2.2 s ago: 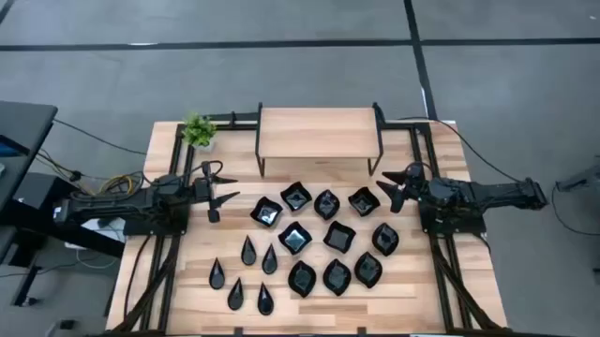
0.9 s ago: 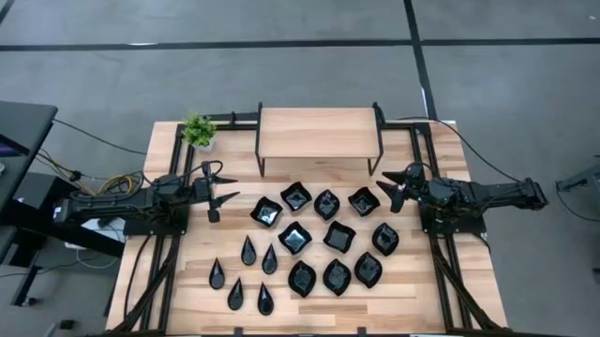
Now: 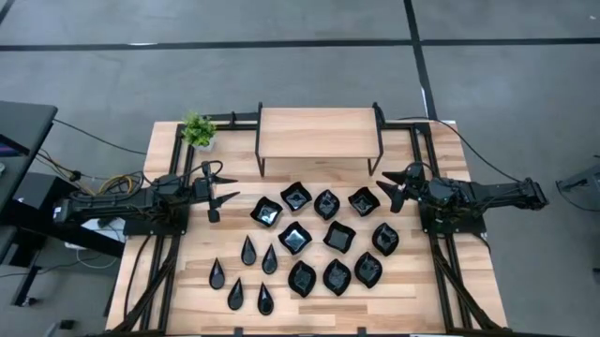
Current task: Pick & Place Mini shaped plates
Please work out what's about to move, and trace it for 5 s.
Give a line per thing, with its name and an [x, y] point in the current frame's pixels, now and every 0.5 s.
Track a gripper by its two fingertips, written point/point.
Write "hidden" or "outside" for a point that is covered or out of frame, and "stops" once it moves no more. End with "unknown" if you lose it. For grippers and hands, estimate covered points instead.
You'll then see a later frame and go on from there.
robot's left gripper: [239, 182]/[241, 192] [239, 182]/[241, 192] [239, 182]/[241, 192] [238, 179]/[239, 189] [237, 177]/[237, 186] [237, 179]/[235, 188] [248, 218]/[250, 225] [241, 237]/[244, 242] [237, 233]/[245, 235] [236, 240]/[244, 243] [237, 243]/[246, 247]

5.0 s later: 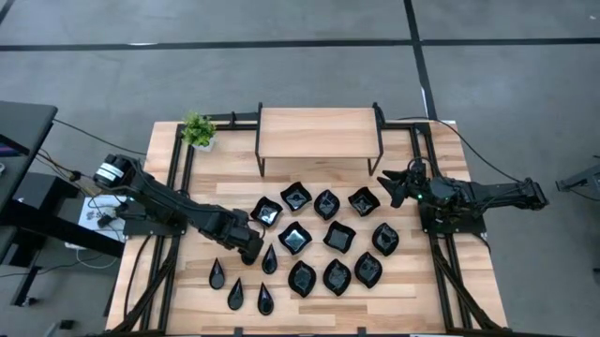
black teardrop plate: [248, 252] [248, 252] [248, 252] [248, 252] [248, 252] [247, 254] [259, 234] [278, 195] [288, 160] [293, 132] [289, 123]
robot's left gripper: [237, 243]/[246, 247] [240, 242]/[248, 246] [242, 242]/[247, 244] [243, 243]/[247, 245] [245, 244]/[247, 244] [245, 246]/[245, 246] [256, 230]/[256, 230] [280, 186]/[280, 186] [285, 151]/[285, 151] [290, 122]/[290, 122] [284, 114]/[284, 114]

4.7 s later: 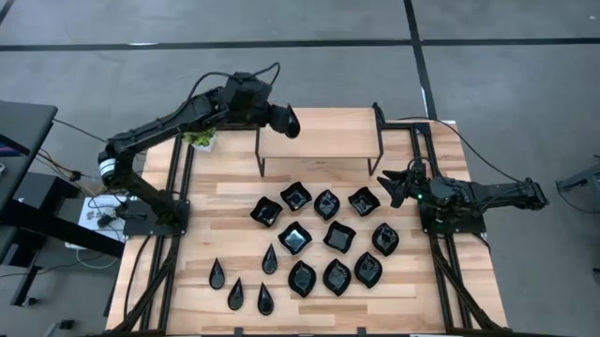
black teardrop plate: [292, 123] [287, 124] [278, 129] stops
robot's left gripper: [288, 114]/[288, 114] [285, 117]/[285, 117] [277, 122]/[277, 122] [276, 126]/[276, 126] [277, 125]/[277, 125] [277, 124]/[277, 124] [275, 122]/[277, 123] [272, 117]/[275, 119] [256, 151]/[260, 153] [240, 200]/[244, 201] [225, 232]/[229, 233]

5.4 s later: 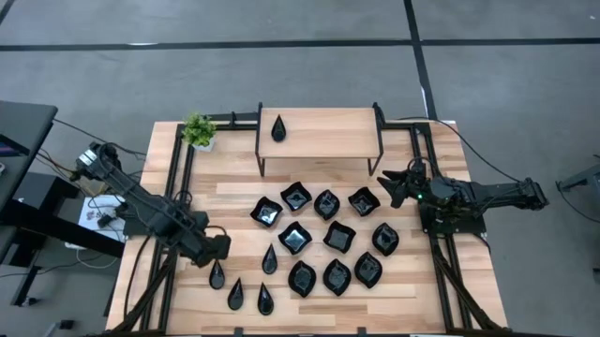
black teardrop plate: [217, 275] [217, 275] [217, 275] [217, 275] [217, 275] [217, 275] [219, 275] [220, 274] [222, 272] [244, 242] [262, 206]
robot's left gripper: [203, 254]/[208, 255] [204, 264]/[209, 265] [207, 265]/[212, 265] [209, 266]/[214, 267] [210, 267]/[215, 267] [211, 268]/[216, 268] [215, 270]/[215, 270] [215, 270]/[215, 270] [218, 269]/[218, 269] [241, 238]/[241, 238] [261, 202]/[261, 202]

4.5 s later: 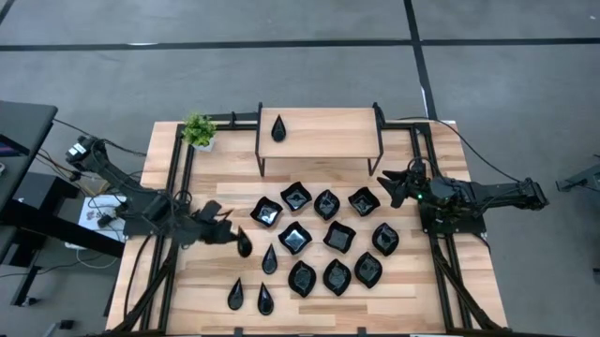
black teardrop plate: [244, 242] [262, 206] [263, 199] [262, 194] [264, 191] [277, 191] [272, 194] [271, 196] [272, 180] [270, 149] [274, 137]
robot's left gripper: [241, 238]/[241, 238] [261, 202]/[261, 202] [264, 189]/[264, 189] [258, 195]/[257, 195] [265, 189]/[265, 189] [275, 189]/[275, 189] [267, 193]/[267, 193] [268, 195]/[268, 195] [271, 175]/[271, 175] [268, 142]/[268, 142] [275, 118]/[275, 118]

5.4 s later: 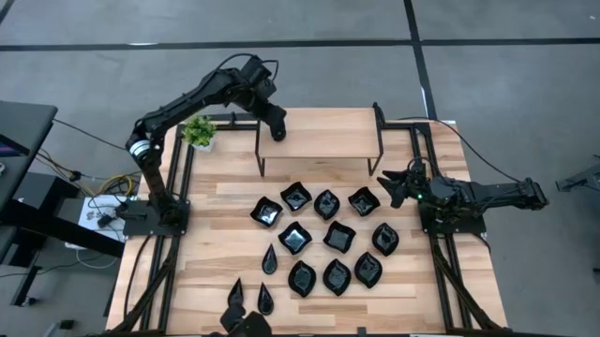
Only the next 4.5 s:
robot's left gripper: [275, 117]/[275, 117] [276, 119]/[276, 119] [274, 119]/[274, 119] [274, 124]/[274, 124] [274, 123]/[274, 123] [274, 121]/[275, 122] [272, 117]/[276, 118] [253, 168]/[256, 169] [226, 235]/[230, 235] [222, 262]/[226, 262]

